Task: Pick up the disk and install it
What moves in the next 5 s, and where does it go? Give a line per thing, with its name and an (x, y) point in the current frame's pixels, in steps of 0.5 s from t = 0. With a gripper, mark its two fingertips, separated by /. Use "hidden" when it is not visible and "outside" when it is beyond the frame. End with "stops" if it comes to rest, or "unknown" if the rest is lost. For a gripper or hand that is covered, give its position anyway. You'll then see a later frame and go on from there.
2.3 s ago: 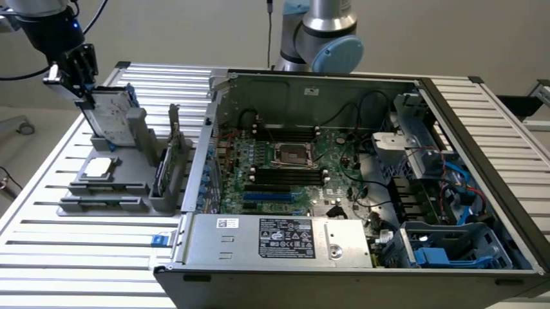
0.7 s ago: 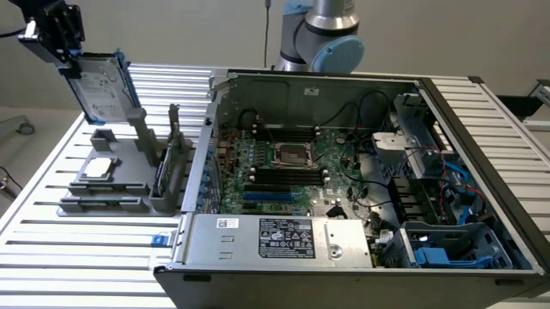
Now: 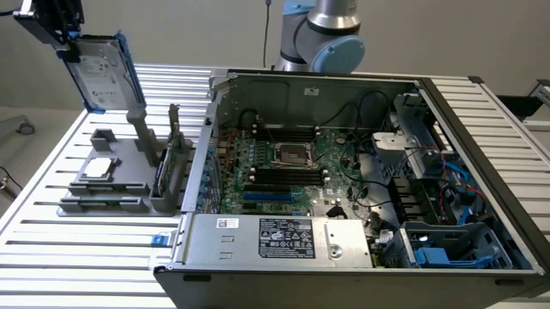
hard disk in blue caddy: (104, 75) (109, 64) (115, 56) (122, 53) (128, 50) (135, 47) (145, 49) (156, 51) (169, 54) (185, 55) (200, 57)
gripper: (82, 58)/(77, 65) (88, 46)/(83, 53) (95, 34)/(90, 40) (103, 21)/(98, 28) (110, 20)/(105, 27) (114, 25)/(109, 31) (121, 29)/(116, 36) (134, 32)/(130, 39) (149, 34)/(145, 42) (164, 36)/(161, 43) (179, 37)/(176, 45)

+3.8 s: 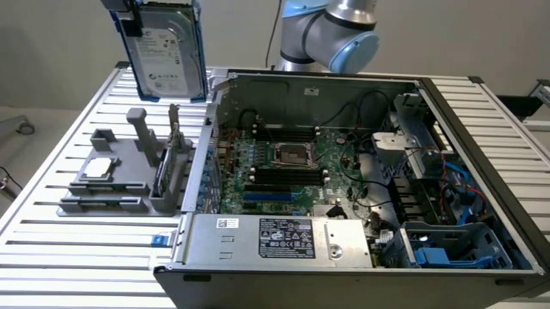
hard disk in blue caddy: (163, 53) (178, 55) (194, 56) (209, 58) (224, 60) (240, 61) (255, 64) (271, 66) (287, 69) (303, 72) (317, 76)
gripper: (143, 33)/(139, 41) (158, 35)/(154, 43) (173, 36)/(170, 44) (188, 38)/(186, 46) (204, 39)/(202, 48) (219, 40)/(218, 49) (236, 42)/(235, 51) (252, 43)/(252, 52) (268, 46)/(269, 55) (284, 51)/(285, 60) (298, 55)/(300, 65)

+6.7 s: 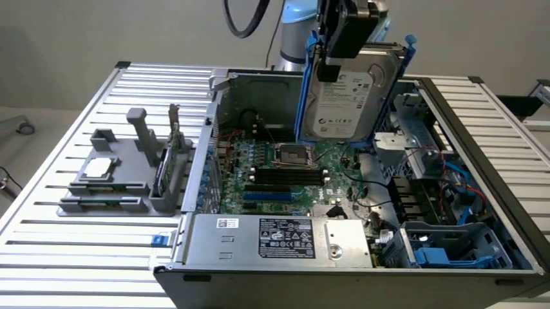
hard disk in blue caddy: (351, 94) (357, 101) (365, 108) (374, 116) (386, 124) (397, 132) (407, 139) (417, 147) (428, 156) (440, 163) (454, 170)
gripper: (325, 74)/(328, 85) (331, 80)/(335, 92) (339, 87)/(343, 100) (347, 94)/(351, 108) (356, 101)/(361, 115) (366, 108)/(371, 123) (376, 116)/(382, 132) (385, 124)/(392, 141) (395, 133)/(403, 151) (405, 142)/(413, 161) (416, 152)/(426, 172)

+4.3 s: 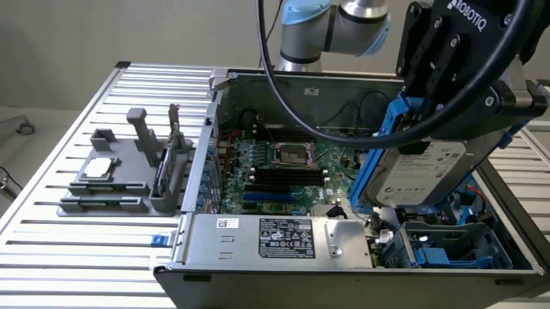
hard disk in blue caddy: (435, 160) (448, 168) (462, 175) (476, 180) (491, 182) (502, 183) stops
gripper: (401, 138)/(409, 157) (411, 148)/(420, 167) (428, 157)/(438, 177) (453, 160)/(465, 180) (477, 160)/(490, 181) (486, 161)/(500, 182) (487, 163)/(500, 184) (486, 163)/(498, 184) (483, 161)/(495, 181) stops

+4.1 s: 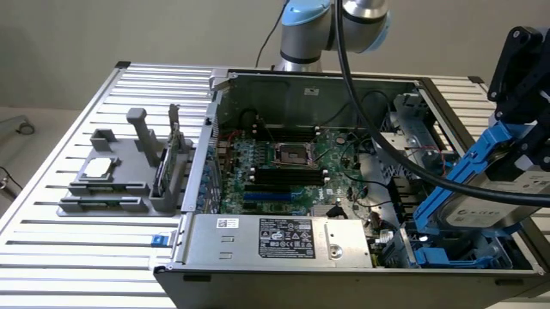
hard disk in blue caddy: (499, 184) (499, 184) (499, 185) (499, 185) (499, 186) (496, 189) (494, 192) (492, 195) (490, 198) stops
gripper: (483, 161)/(494, 181) (483, 161)/(494, 180) (483, 161)/(495, 180) (483, 161)/(495, 181) (482, 162)/(494, 182) (479, 166)/(490, 186) (475, 170)/(486, 189) (474, 172)/(485, 191) (473, 174)/(484, 194) stops

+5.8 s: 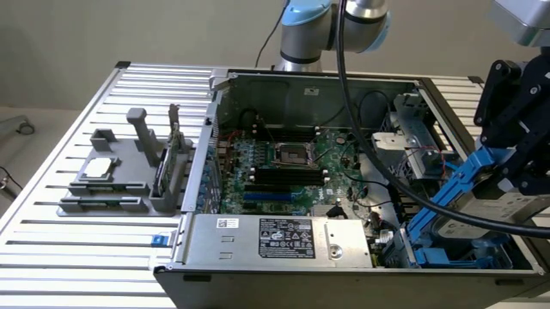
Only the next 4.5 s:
hard disk in blue caddy: (486, 203) (486, 204) (485, 205) (483, 207) (482, 208) (477, 212) (469, 217) stops
gripper: (471, 179)/(481, 198) (470, 180)/(480, 199) (468, 181)/(479, 201) (467, 183)/(477, 202) (466, 183)/(477, 203) (465, 184)/(476, 203) (463, 183)/(476, 206) (462, 183)/(476, 209) stops

